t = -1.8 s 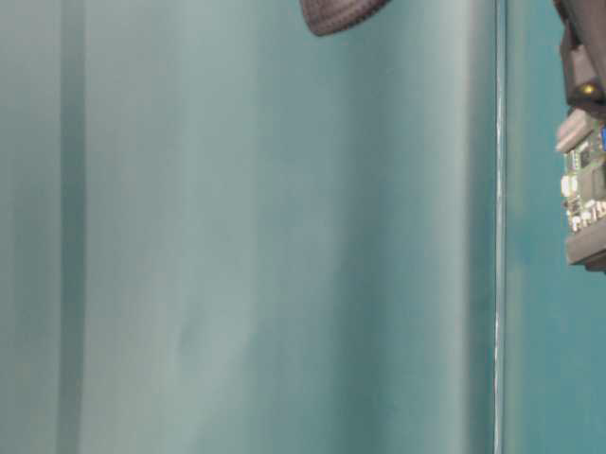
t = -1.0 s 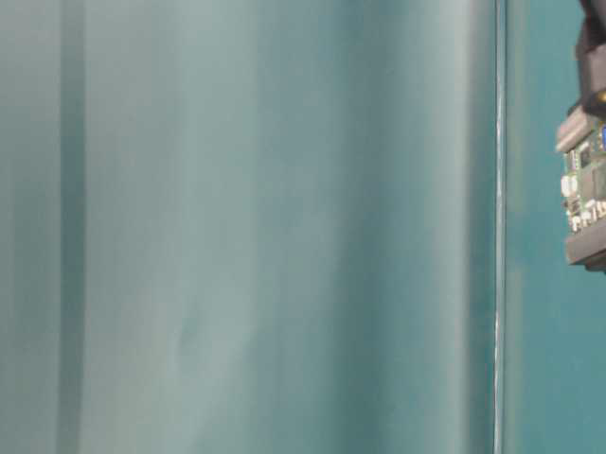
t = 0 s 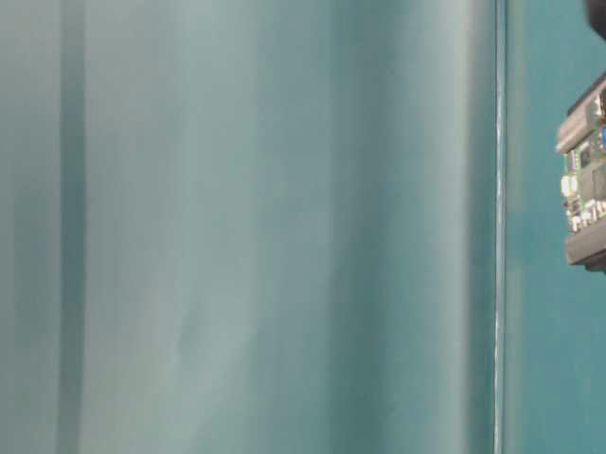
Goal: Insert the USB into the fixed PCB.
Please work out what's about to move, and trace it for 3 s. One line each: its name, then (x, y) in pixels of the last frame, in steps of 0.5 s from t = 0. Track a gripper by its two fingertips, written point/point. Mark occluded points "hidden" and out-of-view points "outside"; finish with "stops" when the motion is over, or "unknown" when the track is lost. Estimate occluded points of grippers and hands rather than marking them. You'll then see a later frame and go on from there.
right gripper: outside (499, 22)/(519, 19) (424, 46)/(442, 41) outside outside outside outside

